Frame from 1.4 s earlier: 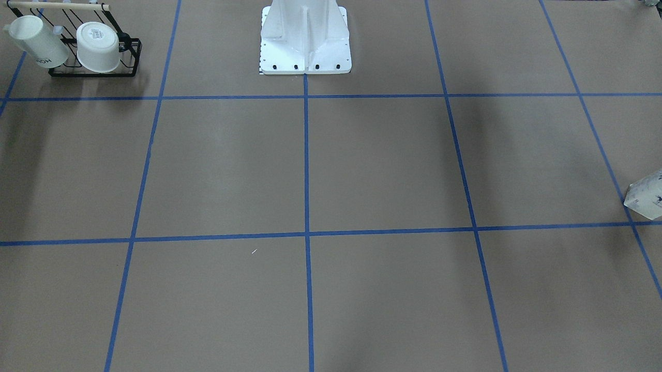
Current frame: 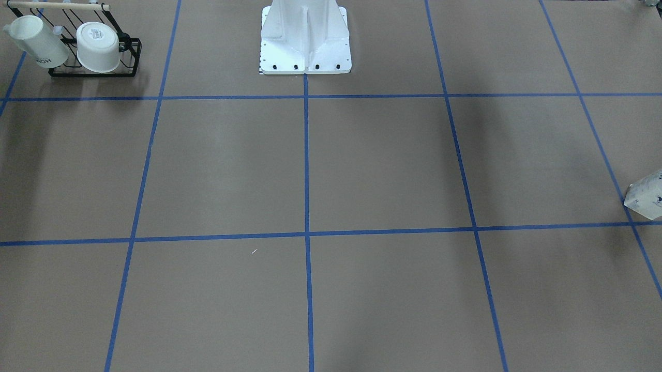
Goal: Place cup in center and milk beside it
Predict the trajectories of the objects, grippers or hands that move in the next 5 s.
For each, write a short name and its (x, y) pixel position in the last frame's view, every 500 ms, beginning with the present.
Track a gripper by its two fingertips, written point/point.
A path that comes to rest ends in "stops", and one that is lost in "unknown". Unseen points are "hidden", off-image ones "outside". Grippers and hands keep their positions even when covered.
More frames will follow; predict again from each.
white mug: hidden hidden hidden hidden hidden hidden hidden hidden hidden (222, 244) (273, 221)
robot's right gripper: outside outside outside outside outside outside outside outside (81, 253)/(79, 253) (226, 228)/(224, 228) (274, 206)/(272, 206)

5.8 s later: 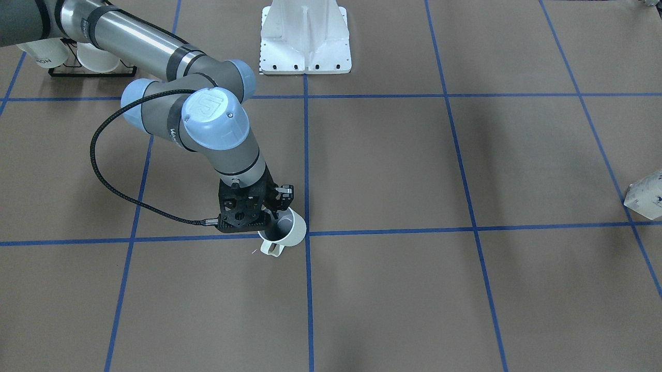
blue and white milk carton: (659, 194) (659, 194) (659, 194) (659, 194) (659, 194) (659, 194) (659, 194) (659, 194) (659, 194) (658, 193) (631, 193)
robot's right gripper: (275, 217)/(262, 218) (286, 215)/(243, 219) (224, 224)/(177, 224) (151, 223)/(106, 223) (118, 213)/(75, 212) (112, 209)/(69, 207) stops

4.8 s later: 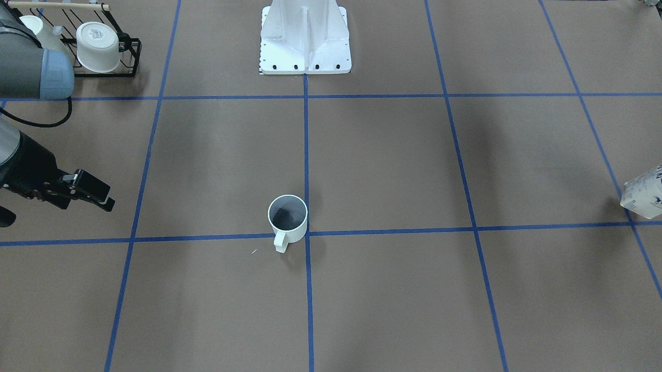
blue and white milk carton: (657, 191) (598, 195) (539, 199) (460, 204) (377, 209) (352, 210) (327, 212) stops
robot's left gripper: outside outside (599, 192)/(577, 187) (465, 198)/(444, 197) (386, 197)/(365, 198) (346, 202)/(326, 203) (347, 200)/(314, 200) (380, 194)/(333, 195) (494, 181)/(448, 180) (645, 168)/(597, 164) outside
robot's right gripper: (110, 207)/(69, 205) (110, 208)/(68, 205) (109, 209)/(68, 206) (110, 210)/(68, 207) (111, 208)/(69, 205) (111, 207)/(70, 205) (111, 207)/(69, 205) (104, 208)/(62, 207) (60, 217)/(15, 216) outside outside

